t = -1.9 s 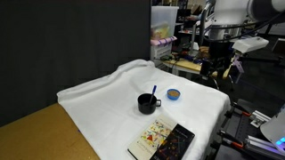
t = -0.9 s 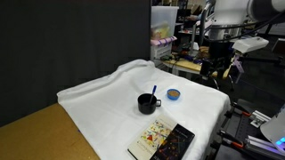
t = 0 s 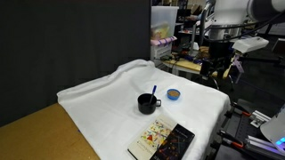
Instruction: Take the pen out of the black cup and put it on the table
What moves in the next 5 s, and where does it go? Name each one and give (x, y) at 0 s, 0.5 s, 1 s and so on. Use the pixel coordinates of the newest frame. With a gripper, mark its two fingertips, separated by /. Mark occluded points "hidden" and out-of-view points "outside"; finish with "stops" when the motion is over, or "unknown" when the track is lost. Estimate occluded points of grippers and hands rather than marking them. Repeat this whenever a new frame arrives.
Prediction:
gripper: (218, 78)/(205, 84) (218, 78)/(205, 84) (218, 78)/(205, 84) (218, 78)/(205, 84) (218, 78)/(205, 84) (217, 76)/(205, 81) (204, 65)/(192, 70) (201, 65)/(189, 70) stops

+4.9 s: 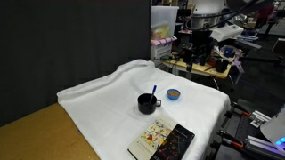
gripper: (201, 65)/(189, 70) (190, 63)/(177, 68) (187, 63)/(174, 69) (183, 63)/(170, 69) (170, 59)/(157, 64) (166, 62)/(152, 66) (167, 64)/(153, 68) (166, 64)/(152, 68) (166, 64)/(152, 68) (166, 69)/(153, 74) (165, 75)/(153, 80)

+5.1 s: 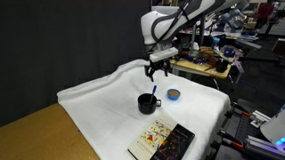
gripper: (165, 76)/(153, 81) (165, 77)/(153, 82) (165, 77)/(153, 82) (165, 79)/(153, 84) (161, 83)/(149, 88) (160, 83)/(148, 88) (162, 84)/(151, 88) (162, 85)/(151, 90) (161, 84)/(150, 89) (162, 85)/(150, 90) (162, 86)/(150, 92)

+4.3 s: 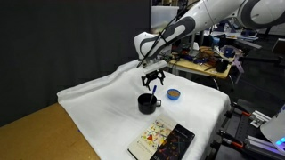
gripper: (162, 85)/(150, 90) (162, 86)/(151, 91) (161, 86)/(150, 92) (161, 86)/(150, 92) (161, 86)/(150, 92) (161, 86)/(150, 92) (161, 87)/(150, 92) (162, 87)/(150, 92) (162, 87)/(151, 92) (158, 90)/(152, 93) (155, 91)/(155, 91)

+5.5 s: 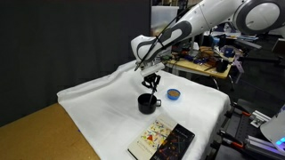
gripper: (156, 91)/(154, 92) (156, 91)/(154, 92) (156, 91)/(154, 92) (156, 91)/(154, 92) (159, 89)/(151, 93) (159, 88)/(150, 93) (160, 87)/(149, 93) stops

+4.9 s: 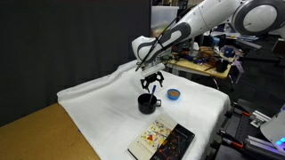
black cup: (148, 104) (148, 104) (148, 104) (150, 104) (152, 105) stops
gripper: (161, 87)/(150, 92) (161, 87)/(150, 92) (161, 87)/(150, 92) (160, 88)/(152, 92) (158, 89)/(154, 91) (156, 91)/(156, 91) (158, 90)/(154, 92) (158, 90)/(154, 92) (158, 90)/(154, 92) (159, 89)/(152, 92) (160, 88)/(150, 92)

